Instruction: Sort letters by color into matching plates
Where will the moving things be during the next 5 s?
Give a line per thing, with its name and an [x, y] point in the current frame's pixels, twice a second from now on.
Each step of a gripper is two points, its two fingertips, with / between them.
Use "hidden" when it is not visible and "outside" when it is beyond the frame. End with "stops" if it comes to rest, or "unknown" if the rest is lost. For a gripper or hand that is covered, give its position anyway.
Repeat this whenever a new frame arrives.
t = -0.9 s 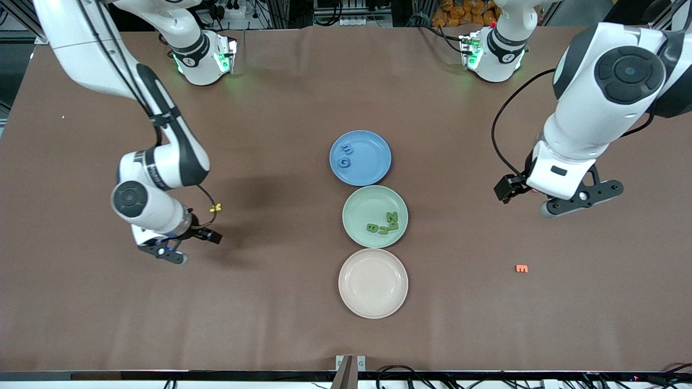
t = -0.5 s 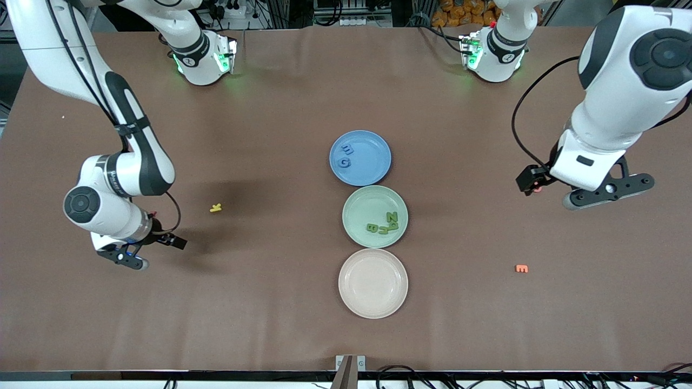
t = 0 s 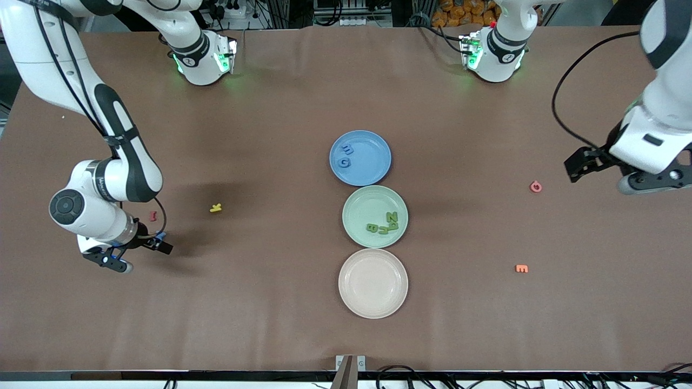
robot's left gripper: [573, 178]/[620, 172] [586, 165]/[633, 160] [600, 166]/[645, 159] [599, 156]/[647, 150] [605, 153]/[652, 146] stops
robot's right gripper: [143, 241]/[168, 251] [141, 241]/[165, 250] [145, 237]/[169, 245] [145, 236]/[169, 245] [145, 236]/[169, 244] [147, 237]/[165, 243] [150, 236]/[162, 240] [153, 236]/[161, 239] [152, 232]/[160, 234] [181, 227]/[189, 229] [243, 211]/[252, 213]

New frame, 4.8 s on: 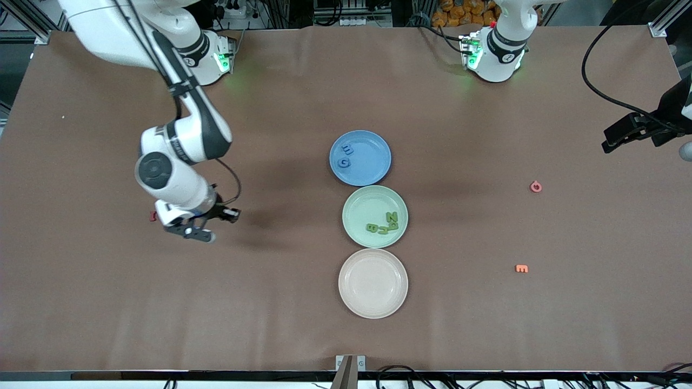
robot's left gripper: [606, 150]/[651, 143] [606, 150]/[652, 143] [606, 150]/[652, 143] [606, 150]/[652, 143] [605, 150]/[651, 143] [605, 150]/[650, 143] [603, 150]/[649, 144] [603, 150]/[648, 143] [596, 148]/[642, 143] [590, 147]/[636, 142] [590, 147]/[636, 142]
robot's right gripper: [222, 218]/[230, 220] [284, 190]/[292, 191] [323, 171]/[331, 172] [338, 169]/[347, 169] [324, 177]/[352, 178] [253, 227]/[283, 228] [178, 254]/[210, 256] [117, 255]/[153, 253] [61, 206]/[104, 202] [26, 154]/[72, 152] [34, 143]/[79, 144]

